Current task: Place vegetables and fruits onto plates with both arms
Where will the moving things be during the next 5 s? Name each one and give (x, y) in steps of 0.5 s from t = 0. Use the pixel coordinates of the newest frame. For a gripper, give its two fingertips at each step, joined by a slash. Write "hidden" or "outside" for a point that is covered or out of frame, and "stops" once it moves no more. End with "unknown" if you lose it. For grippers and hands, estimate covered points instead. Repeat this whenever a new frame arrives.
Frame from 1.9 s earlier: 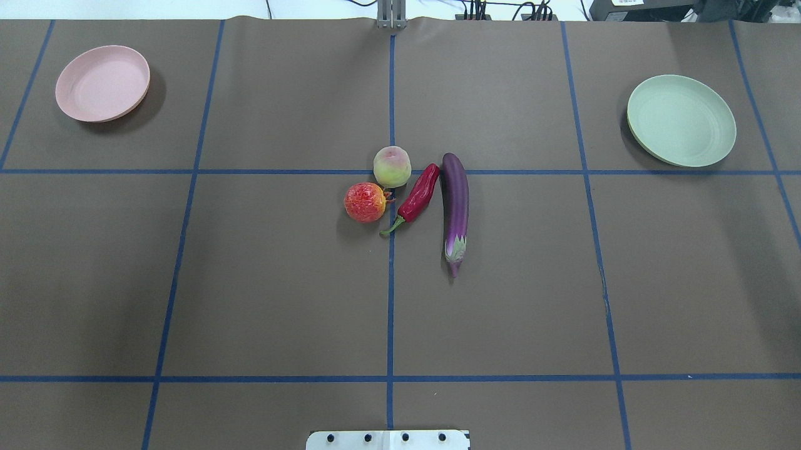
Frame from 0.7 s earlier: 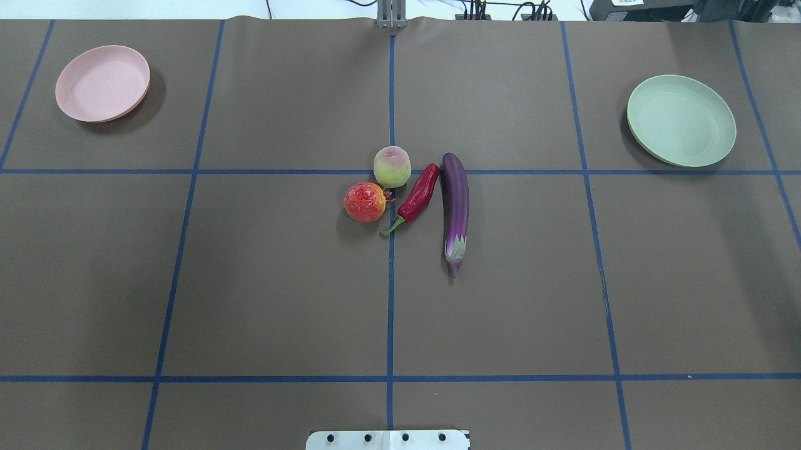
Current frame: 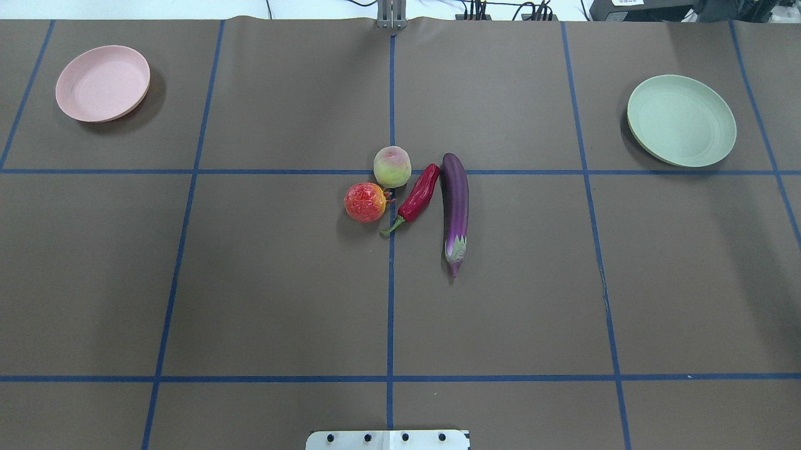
robot's left gripper: outside (67, 115)/(117, 127) (201, 163)/(255, 165) (278, 181)/(327, 176) (334, 189)/(381, 183) (350, 190)/(397, 184) (377, 191)/(424, 185) (387, 203)/(433, 197) (397, 209)/(441, 203) (405, 204)/(449, 198) (403, 201)/(444, 196)

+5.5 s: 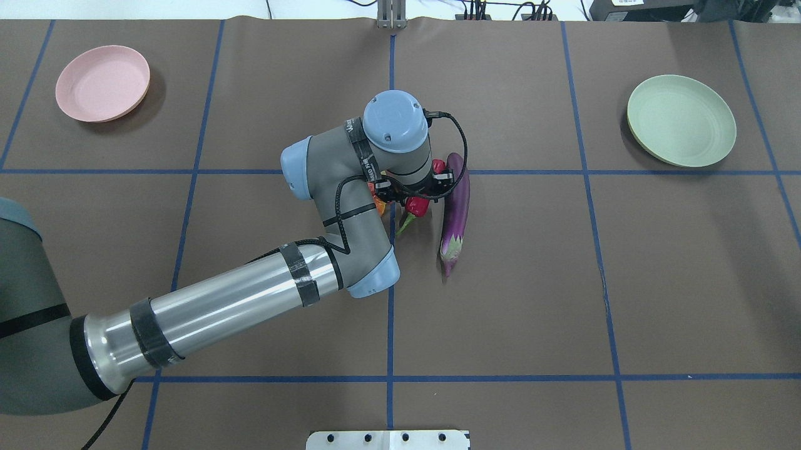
red chili pepper: (422, 194) (419, 194) (424, 188) (412, 146) (388, 100) (330, 58) (253, 58) (176, 58) (135, 53) (108, 47) (94, 44)
robot's left gripper: (406, 203)/(436, 200) (406, 203)/(434, 200) (416, 198)/(435, 195) (416, 168)/(436, 164) (383, 113)/(404, 107) (319, 72)/(341, 67) (221, 81)/(243, 79) (161, 77)/(182, 77) (125, 68)/(146, 69) (98, 60)/(119, 61) (84, 56)/(105, 58)
robot's right gripper: outside outside outside outside outside outside (703, 108)/(750, 112) (579, 92)/(629, 105) (481, 114)/(535, 125) (391, 144)/(445, 154) (351, 169)/(400, 176)

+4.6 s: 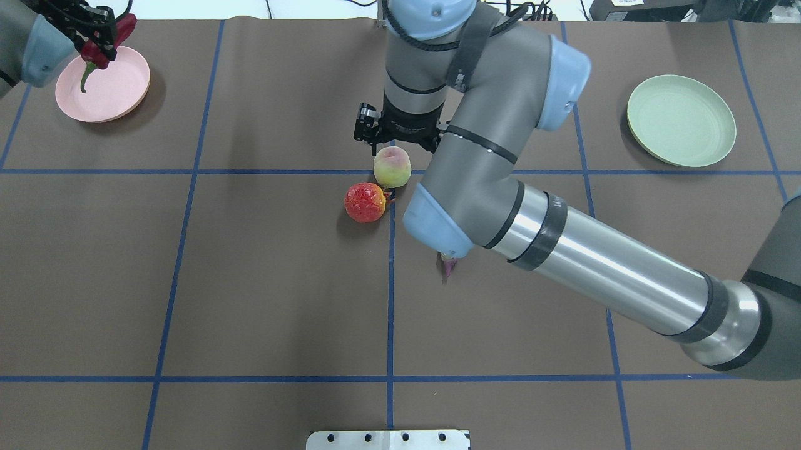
red chili pepper: (104, 46) (91, 43) (85, 43) (83, 44) (81, 45) (81, 46) (79, 52) (85, 68) (90, 82) (86, 90) (85, 91)
red pomegranate: (365, 202) (365, 202) (365, 202) (365, 202) (365, 202) (364, 202) (359, 199) (351, 183) (356, 147) (374, 103) (433, 38)
robot's left gripper: (94, 59)/(116, 61) (80, 55)/(102, 57) (72, 56)/(94, 59) (69, 56)/(91, 60) (69, 57)/(90, 60) (68, 57)/(90, 60) (65, 62)/(86, 65) (70, 85)/(91, 89) (84, 98)/(104, 103) (81, 94)/(120, 99) (99, 66)/(147, 70)
robot's right gripper: (379, 150)/(432, 160) (348, 173)/(396, 179) (346, 187)/(394, 192) (345, 189)/(390, 193) (343, 192)/(388, 195) (343, 196)/(387, 199) (344, 195)/(381, 198) (331, 180)/(369, 184) (330, 145)/(370, 152) (351, 97)/(392, 107) (410, 27)/(452, 36)

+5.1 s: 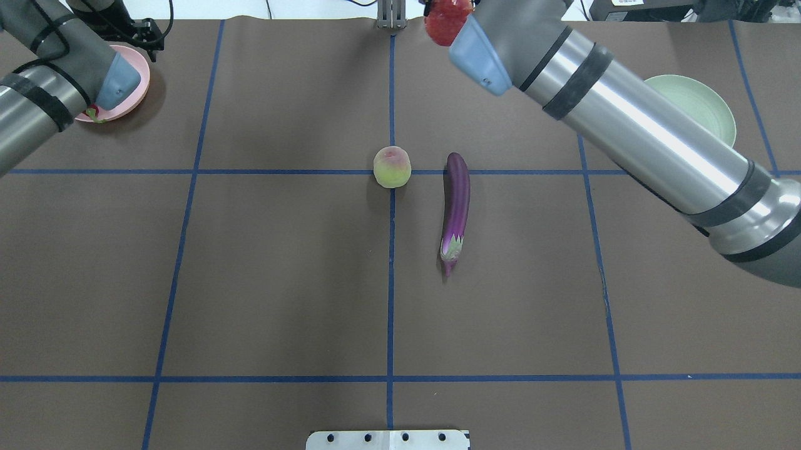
red pomegranate: (448, 22) (561, 0) (645, 22) (680, 58) (670, 98) (663, 116) (659, 124) stops
robot's left gripper: (107, 60)/(155, 63) (139, 45)/(194, 41) (235, 110)/(291, 97) (319, 185)/(372, 170) (360, 229)/(411, 213) (402, 235)/(451, 217) (432, 238)/(478, 221) (450, 242)/(496, 226) (441, 227)/(487, 222) (433, 225)/(476, 224) (433, 232)/(474, 232)
robot's right gripper: (430, 14)/(473, 22) outside (641, 21)/(683, 6) (662, 65)/(699, 49) (650, 105)/(684, 91) (646, 121)/(679, 107) (638, 113)/(681, 99) (657, 83)/(701, 75) (663, 70)/(706, 65) (658, 64)/(702, 60) (654, 55)/(700, 54)

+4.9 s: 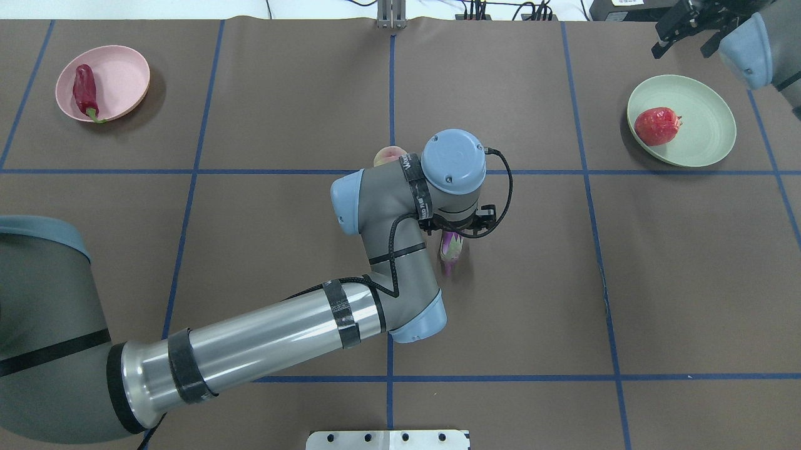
purple eggplant: (456, 214) (458, 207) (460, 201) (462, 194) (410, 119) (331, 53) (233, 17) (153, 11) (132, 30) (129, 35) (127, 40)
robot's left gripper: (432, 231)/(474, 231) (439, 239)/(473, 239) (448, 244)/(467, 244) (454, 222)/(472, 221) (415, 158)/(434, 154) (332, 81)/(350, 77) (228, 45)/(246, 42) (144, 34)/(163, 33) (126, 57)/(144, 58) stops
robot's right gripper: (655, 56)/(700, 55) (646, 48)/(692, 50) (624, 35)/(671, 42) (574, 35)/(623, 46) (533, 47)/(583, 59) (486, 64)/(536, 75) (430, 87)/(479, 97) (390, 111)/(437, 118) (373, 138)/(419, 143) (372, 154)/(416, 156) (372, 163)/(415, 164)

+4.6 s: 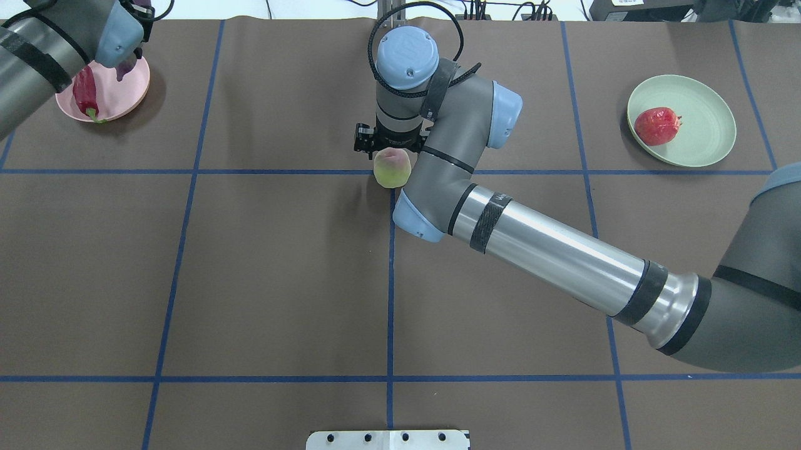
purple eggplant: (129, 35) (127, 41) (125, 47) (121, 63) (116, 71) hidden (114, 76) stops
green-pink peach: (392, 166) (391, 166) (389, 166) (385, 141) (392, 116) (416, 96) (481, 70) (581, 53) (660, 54) (712, 69) (740, 77)
robot's left gripper: (122, 59)/(141, 60) (120, 58)/(138, 59) (117, 71)/(135, 73) (111, 92)/(130, 94) (95, 94)/(114, 98) (82, 85)/(118, 94) (81, 67)/(132, 80) (93, 58)/(146, 70) (87, 46)/(140, 56) (5, 43)/(58, 57) outside/(3, 78)
robot's right gripper: (373, 156)/(416, 157) (372, 164)/(415, 165) (372, 163)/(406, 164) (365, 137)/(401, 138) (373, 109)/(410, 113) (386, 92)/(423, 97) (456, 64)/(493, 67) (558, 52)/(594, 47) (656, 45)/(691, 35) (713, 68)/(746, 54) (717, 94)/(749, 82)

